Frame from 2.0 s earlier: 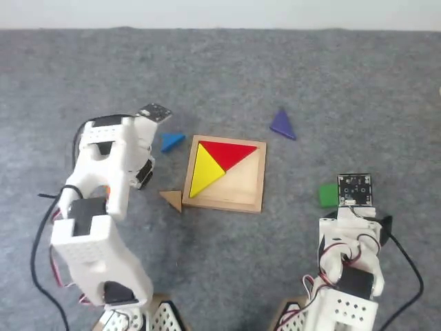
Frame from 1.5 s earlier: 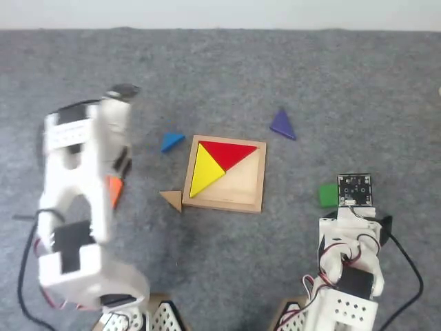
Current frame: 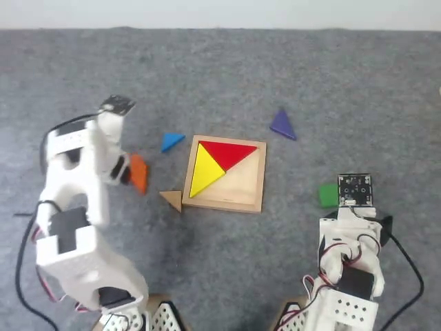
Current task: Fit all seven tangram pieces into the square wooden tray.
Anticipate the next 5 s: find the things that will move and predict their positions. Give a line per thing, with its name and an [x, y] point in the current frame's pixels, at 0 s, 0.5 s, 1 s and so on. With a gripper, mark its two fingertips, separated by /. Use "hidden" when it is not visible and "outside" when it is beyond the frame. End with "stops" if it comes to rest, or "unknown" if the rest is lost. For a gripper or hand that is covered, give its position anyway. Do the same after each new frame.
orange parallelogram: [138, 172] [155, 169] [158, 169] [165, 162] [176, 156] [177, 154] [185, 158] [205, 164] [210, 165] stops
small blue triangle: [171, 141] [171, 141] [171, 141] [172, 139] hidden [173, 130] hidden hidden hidden hidden hidden
square wooden tray: [225, 174] [225, 174] [225, 174] [225, 174] [225, 174] [225, 174] [230, 175] [249, 178] [254, 179] stops
large red triangle: [227, 153] [227, 153] [227, 153] [227, 153] [227, 153] [227, 153] [233, 154] [251, 157] [256, 158] stops
large yellow triangle: [205, 171] [205, 171] [205, 171] [205, 171] [205, 171] [205, 171] [210, 172] [228, 175] [234, 176] stops
left gripper: [126, 183]/[116, 174] [150, 169]/[140, 160] [160, 167]/[150, 157] [157, 172]/[148, 163] [177, 152]/[168, 143] [172, 148]/[164, 140] [172, 158]/[164, 149] [200, 163]/[192, 153] [217, 164]/[208, 154] [196, 166]/[185, 151] [206, 165]/[191, 150]

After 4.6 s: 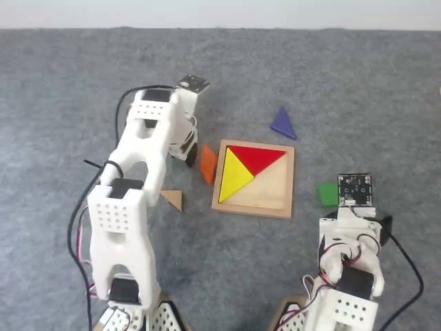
orange parallelogram: [208, 164] [209, 165] [198, 163] [180, 160] [171, 167] [165, 192] [171, 184] [173, 180] [170, 173] stops
left gripper: [190, 166]/[179, 150] [210, 165]/[194, 150] [213, 166]/[192, 151] [195, 169]/[174, 152] [182, 175]/[166, 160] [170, 205]/[161, 188] [174, 198]/[165, 181] [176, 193]/[167, 176] [171, 183]/[163, 169] stops

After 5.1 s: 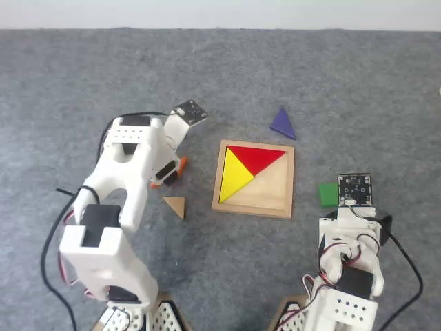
orange parallelogram: [169, 172] [167, 163] [154, 154] [155, 190] [154, 191] [158, 195] [161, 175] [162, 171] [170, 163] [178, 149] [181, 147]
small tan triangle: [176, 205] [176, 204] [176, 204] [178, 205] [177, 205] [176, 218] stops
left gripper: [170, 185]/[162, 169] [172, 175]/[163, 160] [160, 164]/[152, 152] [149, 155]/[141, 145] [146, 184]/[136, 170] [148, 217]/[143, 203] [154, 188]/[149, 175] [161, 188]/[152, 169] [161, 183]/[152, 164] [159, 166]/[150, 151] [180, 163]/[168, 142]

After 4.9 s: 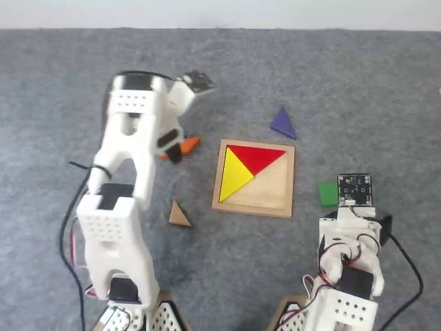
orange parallelogram: [180, 148] [185, 147] [179, 155] [179, 165] [185, 176] [187, 180] [187, 179] [187, 179] [186, 177] [177, 165] [175, 157]
left gripper: [177, 163]/[165, 142] [194, 163]/[179, 141] [186, 169]/[174, 150] [186, 175]/[176, 158] [192, 182]/[181, 167] [193, 186]/[183, 172] [192, 190]/[181, 173] [196, 199]/[184, 180] [191, 190]/[179, 170] [170, 171]/[160, 154] [171, 161]/[161, 144]

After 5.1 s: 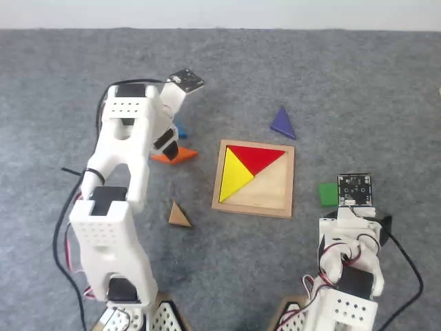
orange parallelogram: [174, 155] [176, 156] [175, 154] [215, 154] [265, 166] [273, 176] [276, 176] [279, 176] stops
left gripper: [172, 159]/[163, 143] [181, 168]/[170, 147] [178, 165]/[170, 147] [221, 161]/[212, 147] [273, 170]/[261, 158] [281, 182]/[266, 169] [270, 183]/[258, 170] [259, 185]/[250, 172] [257, 188]/[250, 175] [267, 195]/[262, 181] [272, 173]/[264, 162]

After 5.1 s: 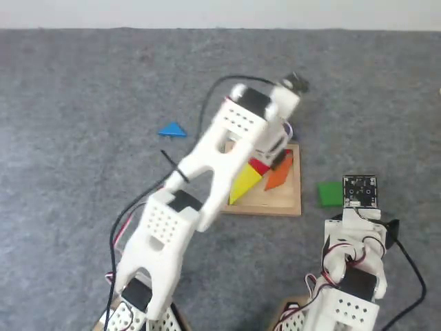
orange parallelogram: [279, 173] [279, 174] [284, 174] [287, 176] [288, 177] [289, 176] [293, 174] stops
square wooden tray: [262, 179] [262, 179] [262, 179] [264, 179] [266, 179] [267, 179] [271, 179] stops
left gripper: [273, 169]/[265, 158] [252, 183]/[245, 170] [268, 186]/[261, 174] [273, 183]/[266, 171] [276, 179]/[269, 168] [276, 173]/[269, 162] [281, 171]/[274, 161] [252, 190]/[244, 178] [214, 214]/[206, 200] [176, 238]/[167, 222] [181, 235]/[172, 216]

